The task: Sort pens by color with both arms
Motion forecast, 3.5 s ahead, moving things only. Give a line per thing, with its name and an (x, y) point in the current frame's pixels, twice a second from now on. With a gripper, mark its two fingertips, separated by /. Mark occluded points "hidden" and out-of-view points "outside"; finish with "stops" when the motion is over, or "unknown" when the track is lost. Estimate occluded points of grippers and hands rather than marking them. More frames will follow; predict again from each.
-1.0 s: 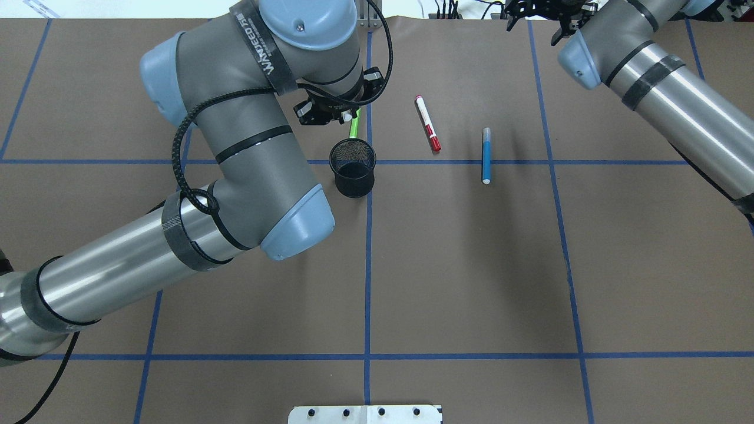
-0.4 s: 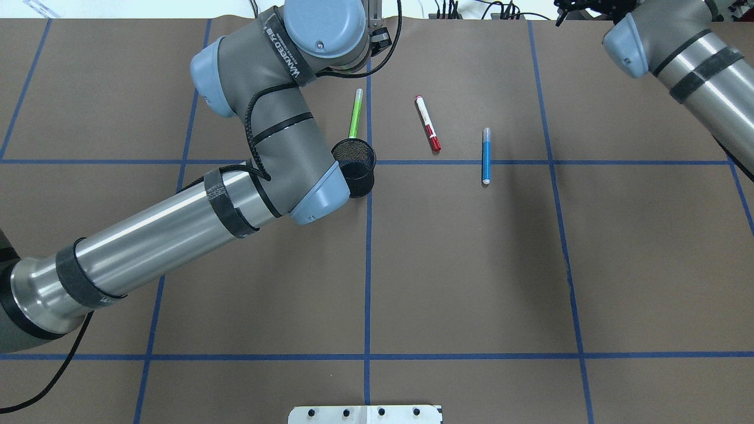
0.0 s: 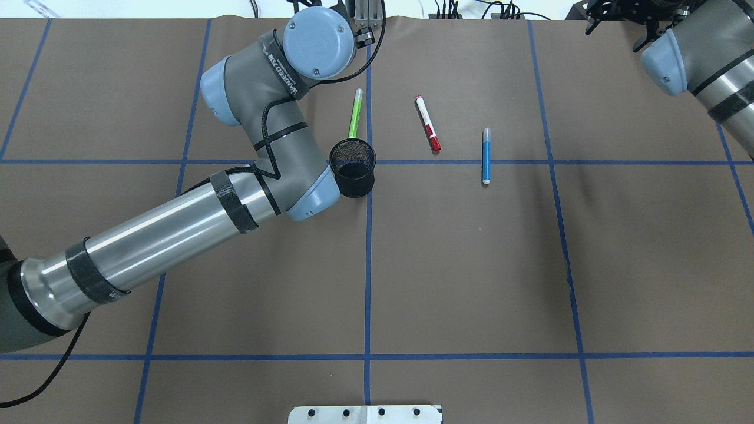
robot's left gripper: (335, 49)/(344, 47) (313, 58)/(323, 56) (299, 55)/(338, 49) (219, 50)/(272, 49) (78, 43)/(136, 43) outside/(41, 38) outside outside
robot's right gripper: (588, 34)/(632, 50) (598, 33)/(642, 48) (598, 33)/(642, 48) (634, 29)/(679, 44) outside outside outside outside

